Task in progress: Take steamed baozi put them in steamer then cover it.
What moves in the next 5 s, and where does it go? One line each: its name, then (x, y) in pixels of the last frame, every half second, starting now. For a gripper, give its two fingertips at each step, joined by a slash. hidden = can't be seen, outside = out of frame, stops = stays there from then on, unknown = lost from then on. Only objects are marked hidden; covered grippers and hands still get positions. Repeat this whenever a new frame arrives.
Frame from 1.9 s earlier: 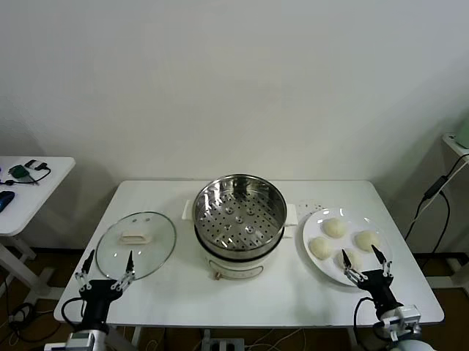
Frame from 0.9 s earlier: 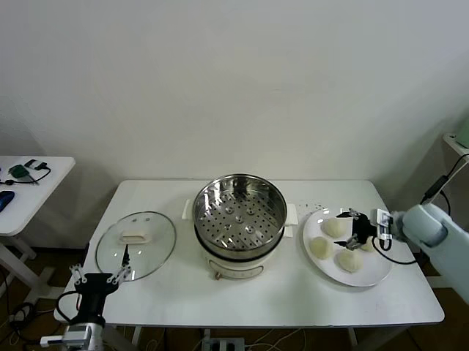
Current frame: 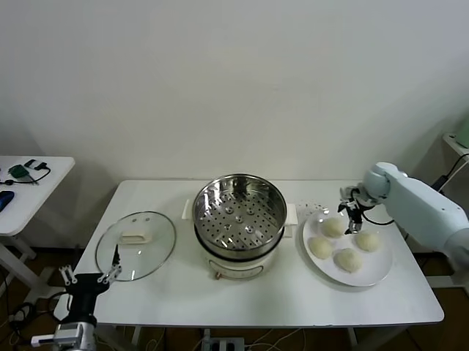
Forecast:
white baozi: (334, 227) (332, 228) (322, 202) (312, 176) (295, 173) (273, 185) (251, 196) (242, 201) stops
robot's left gripper: (76, 244)/(115, 244) (72, 244)/(111, 244) (66, 246)/(106, 245) (66, 252)/(106, 251) (69, 257)/(109, 256) (69, 256)/(109, 255) (72, 258)/(111, 257) (70, 259)/(110, 258) (73, 257)/(112, 257) (74, 259)/(114, 259) (71, 264)/(111, 264)
robot's right gripper: (338, 216)/(344, 239) (335, 220)/(341, 240) (333, 212)/(339, 230) (304, 162)/(319, 177) (254, 169)/(277, 175) (235, 192)/(257, 192) (231, 203)/(255, 202) (235, 190)/(261, 189) (281, 170)/(306, 186) (331, 204)/(341, 230) (335, 233)/(340, 258)

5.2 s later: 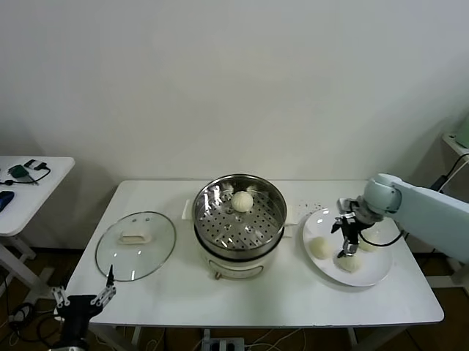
white baozi: (320, 247) (320, 246) (320, 245) (303, 217) (276, 176) (239, 191) (223, 215) (220, 222) stops
robot's left gripper: (72, 265)/(111, 264) (73, 265)/(112, 265) (73, 266)/(112, 265) (78, 264)/(117, 264) (88, 261)/(126, 262) (86, 258)/(125, 258) (86, 258)/(125, 258) (87, 255)/(125, 256) (88, 253)/(126, 254) (82, 256)/(121, 257) (81, 262)/(120, 262)
robot's right gripper: (331, 237)/(335, 261) (322, 238)/(325, 261) (323, 237)/(325, 255) (319, 187)/(321, 206) (267, 163)/(269, 183) (230, 194)/(233, 213) (222, 212)/(225, 232) (225, 207)/(229, 231) (275, 191)/(283, 216) (332, 218)/(341, 244) (351, 243)/(360, 269)

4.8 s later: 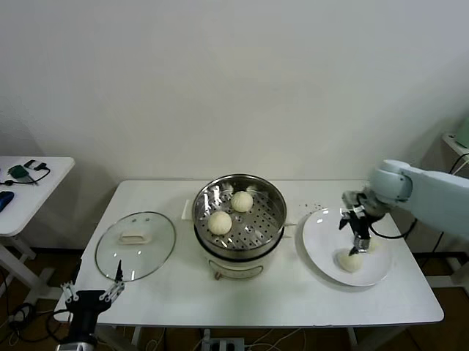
white baozi: (350, 260) (350, 260) (348, 255) (345, 245) (309, 204) (283, 200) (265, 219) (246, 238) stops
robot's left gripper: (81, 260)/(120, 260) (80, 264)/(119, 264) (81, 265)/(120, 266) (81, 265)/(120, 265) (84, 268)/(123, 269) (78, 273)/(118, 273) (74, 275)/(114, 274) (73, 275)/(113, 274) (75, 272)/(114, 272) (78, 270)/(117, 270) (71, 274)/(111, 274)
robot's right gripper: (347, 237)/(356, 263) (351, 248)/(359, 273) (349, 251)/(356, 273) (339, 224)/(350, 244) (296, 185)/(319, 196) (248, 213)/(273, 213) (236, 240)/(262, 236) (234, 234)/(263, 230) (274, 187)/(301, 197) (345, 196)/(359, 221) (373, 223)/(381, 247)

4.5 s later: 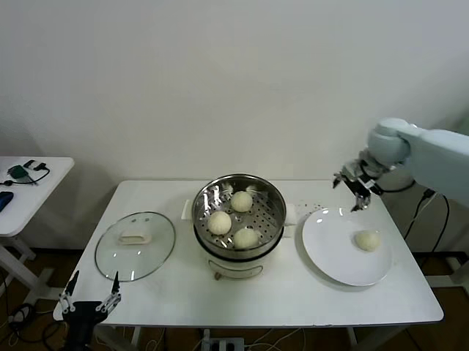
white baozi: (368, 241) (368, 241) (368, 241) (364, 235) (343, 208) (322, 181) (297, 173) (265, 193) (261, 208) (262, 214) (262, 214)
robot's left gripper: (78, 270)/(117, 270) (71, 274)/(111, 274) (70, 276)/(110, 276) (69, 276)/(109, 276) (70, 276)/(110, 276) (79, 268)/(119, 268) (90, 257)/(128, 259) (91, 254)/(129, 257) (91, 254)/(129, 257) (89, 253)/(128, 255) (88, 251)/(126, 253)
robot's right gripper: (345, 196)/(359, 221) (373, 223)/(381, 247) (371, 227)/(377, 250) (368, 232)/(374, 254) (366, 228)/(371, 246) (336, 177)/(338, 195) (286, 162)/(288, 181) (263, 188)/(266, 207) (264, 204)/(268, 224) (265, 198)/(269, 222) (273, 169)/(275, 193)

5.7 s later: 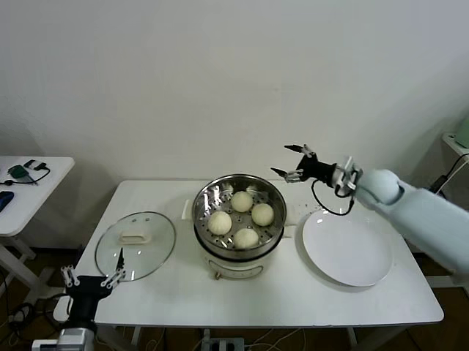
glass lid with white handle: (136, 246) (136, 246) (136, 246) (136, 246) (136, 245) (136, 244) (129, 239) (117, 229) (129, 211) (175, 203) (219, 205)
robot's left gripper: (81, 243)/(121, 247) (84, 235)/(116, 250) (115, 234)/(128, 253) (131, 226)/(137, 244) (133, 216)/(136, 233) (134, 211)/(136, 224) (131, 215)/(132, 218) (115, 206)/(115, 208) (118, 180)/(119, 182) (175, 170)/(176, 172) (221, 173)/(222, 175)
robot's right gripper: (291, 150)/(275, 171) (327, 171)/(304, 183) (355, 203)/(329, 209) (362, 220)/(336, 226) (362, 225)/(336, 231) (362, 226)/(336, 233) (362, 226)/(336, 232) stops

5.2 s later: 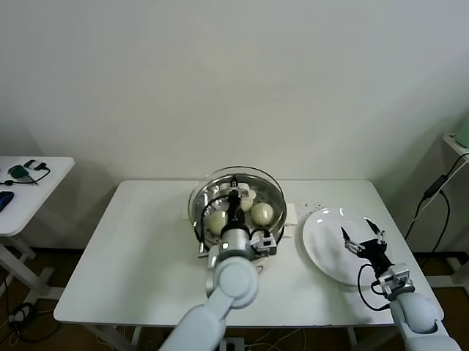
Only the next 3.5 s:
robot's left gripper: (232, 175)/(232, 177) (238, 180)/(238, 182) (239, 182)/(239, 184) (240, 184)/(240, 186) (238, 183)/(238, 188) (233, 180)/(236, 198) (211, 182)/(221, 204) (153, 193)/(181, 210)

